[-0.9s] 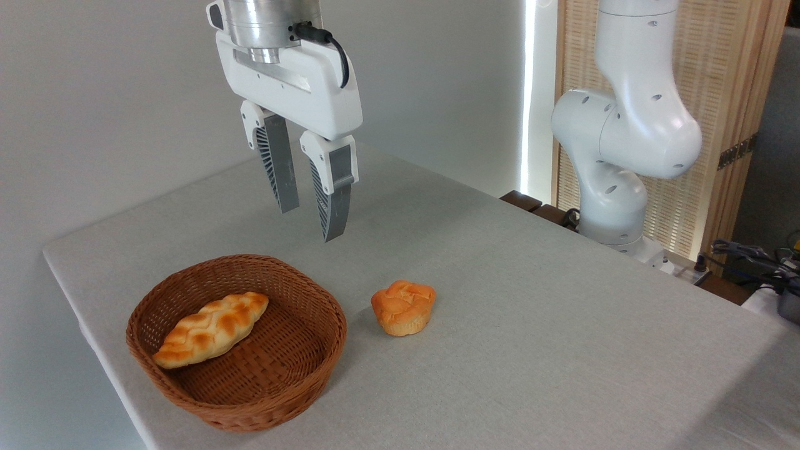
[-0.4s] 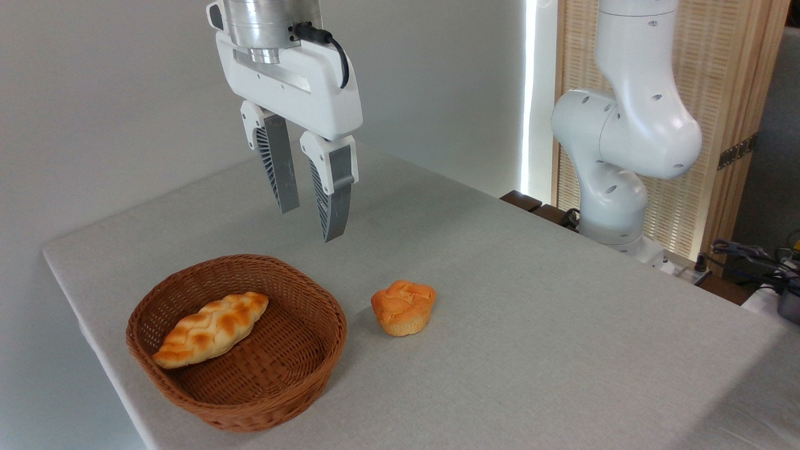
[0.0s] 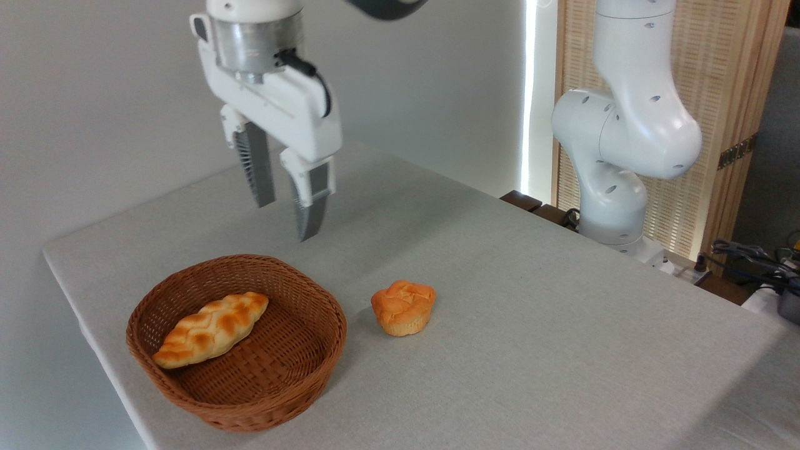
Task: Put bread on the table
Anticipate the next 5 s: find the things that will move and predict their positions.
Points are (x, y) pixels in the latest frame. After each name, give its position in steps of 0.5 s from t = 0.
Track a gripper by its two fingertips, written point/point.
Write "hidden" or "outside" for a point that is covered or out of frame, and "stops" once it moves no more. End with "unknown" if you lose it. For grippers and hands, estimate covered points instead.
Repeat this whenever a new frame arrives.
long braided bread loaf: (211, 329) (211, 329) (211, 329) (211, 331) (212, 332) (212, 333) (212, 333) (212, 330) (214, 284) (288, 242) (364, 216)
robot gripper: (265, 204)/(308, 238) (202, 265)/(239, 299) (185, 304)/(225, 339) (189, 306)/(230, 341) (196, 311)/(232, 344) (202, 316)/(234, 346) (205, 317)/(232, 343) (206, 317)/(223, 333) (209, 269)/(224, 284) (282, 229)/(296, 242) (353, 201)/(368, 214)

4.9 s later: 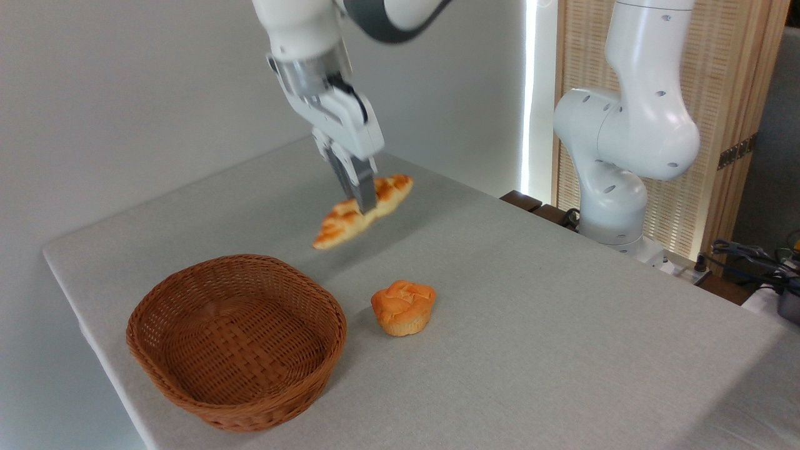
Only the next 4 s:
long braided bread loaf: (362, 211) (372, 234) (381, 256) (385, 265) stops
robot gripper: (354, 200)/(368, 211) (349, 207)/(368, 224) (344, 214)/(369, 236) (312, 210)/(343, 237) (262, 199)/(301, 229) (280, 211)/(324, 244) (281, 209)/(325, 241) (286, 209)/(330, 240) (289, 209)/(334, 239)

